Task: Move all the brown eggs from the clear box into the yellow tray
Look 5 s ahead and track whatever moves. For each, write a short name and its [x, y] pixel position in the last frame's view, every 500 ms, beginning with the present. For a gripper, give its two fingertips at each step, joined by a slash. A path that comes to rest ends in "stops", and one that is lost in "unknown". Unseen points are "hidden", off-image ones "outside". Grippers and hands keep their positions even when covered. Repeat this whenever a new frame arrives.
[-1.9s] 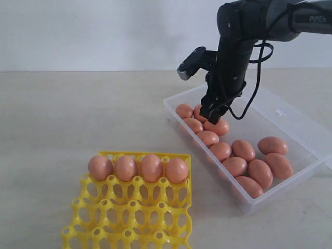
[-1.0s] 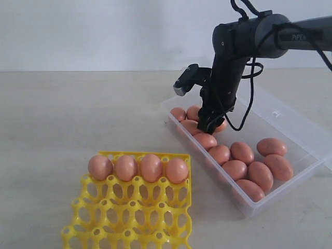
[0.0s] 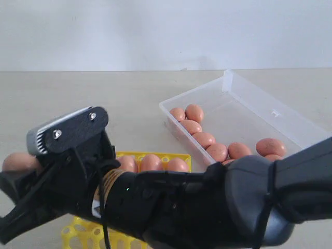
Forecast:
brown egg: [22, 167] [49, 160] [83, 174] [86, 177] [89, 179] [84, 181] [77, 180] [80, 180] [83, 181] [85, 182] [92, 188]
robot's right gripper: [3, 176]/[35, 158] [31, 168]/[62, 155] [67, 182]/[94, 172] [72, 183]/[98, 175] [76, 190]/[101, 179] [63, 189]/[89, 174] [62, 187]/[87, 172] [64, 189]/[89, 173] [71, 189]/[95, 173] [72, 191]/[96, 174] [71, 201]/[101, 178]

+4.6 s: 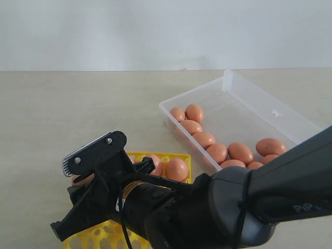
brown egg: [85, 183] [93, 189] stops
brown egg: [194, 114] [194, 114] [194, 114] [194, 114] [194, 114] [194, 114] [194, 114] [194, 114] hidden hidden [234, 36]
robot's right gripper: [72, 192]/[96, 175] [71, 200]/[101, 177] [199, 48]/[208, 45] [292, 56]/[298, 53] outside [219, 77]/[219, 77] [195, 99]/[213, 98] [184, 107]/[202, 105] [189, 117]/[203, 115] [209, 88]/[225, 87] [263, 32]/[262, 9]

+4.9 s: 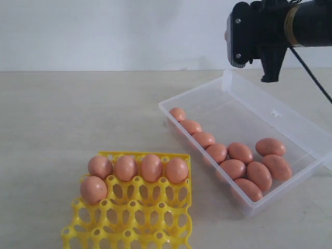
brown egg: [234, 36] hidden hidden [169, 116] [173, 146] hidden hidden [82, 135] [89, 149] [100, 171] [110, 174]
robot's right gripper: [241, 44]/[242, 21] outside [280, 97]/[293, 96] [164, 132]/[175, 112] [139, 182]/[151, 161] [292, 24]/outside outside [85, 87]/[101, 76] [94, 193]/[109, 174] [105, 196]/[119, 179] [105, 188]/[120, 171]

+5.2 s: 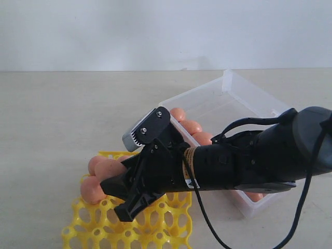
brown egg: [110, 172] [112, 179] [113, 180] [114, 181] [116, 185] [116, 188] [115, 189] [117, 190] stops
robot's right gripper: [105, 186]/[120, 169] [106, 193]/[120, 177] [109, 192]/[123, 176] [109, 195]/[122, 178] [113, 198]/[127, 179] [111, 196]/[124, 179] [110, 196]/[123, 180] [115, 183]/[129, 167] [120, 193]/[135, 176] [127, 170]/[149, 151] [262, 143]/[283, 126]

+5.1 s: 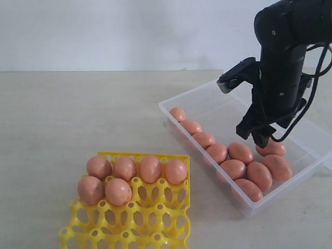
brown egg: [271, 147] [271, 147] [270, 146] [264, 141] hidden [92, 53] [122, 141] [129, 157] [136, 173] [139, 182] [140, 185]
robot's right gripper: [261, 143]/[280, 125] [262, 152]/[271, 130] [267, 159]/[276, 139] [237, 137]/[249, 123] outside outside [102, 153]/[125, 144] [120, 183]/[142, 172] [130, 190]/[151, 178] [135, 186]/[156, 176] [131, 186]/[153, 176]

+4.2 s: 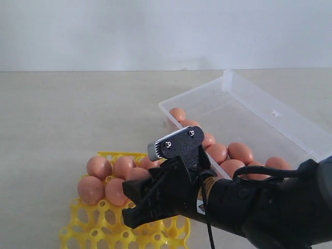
brown egg: [139, 180] [140, 183] [141, 186] [141, 188] [143, 190] [147, 193] stops
brown egg: [240, 153] [240, 153] [240, 153] [240, 153] [240, 153] hidden [240, 153] [240, 153] [240, 153] [243, 153] [251, 131]
robot's right gripper: [126, 187]/[148, 175] [133, 186]/[155, 176] [129, 196]/[151, 184] [129, 197]/[150, 184] [122, 185]/[147, 168] [186, 3]/outside [281, 66]/[286, 63] outside [268, 75]/[268, 75] [239, 139]/[250, 130] [233, 162]/[248, 151]

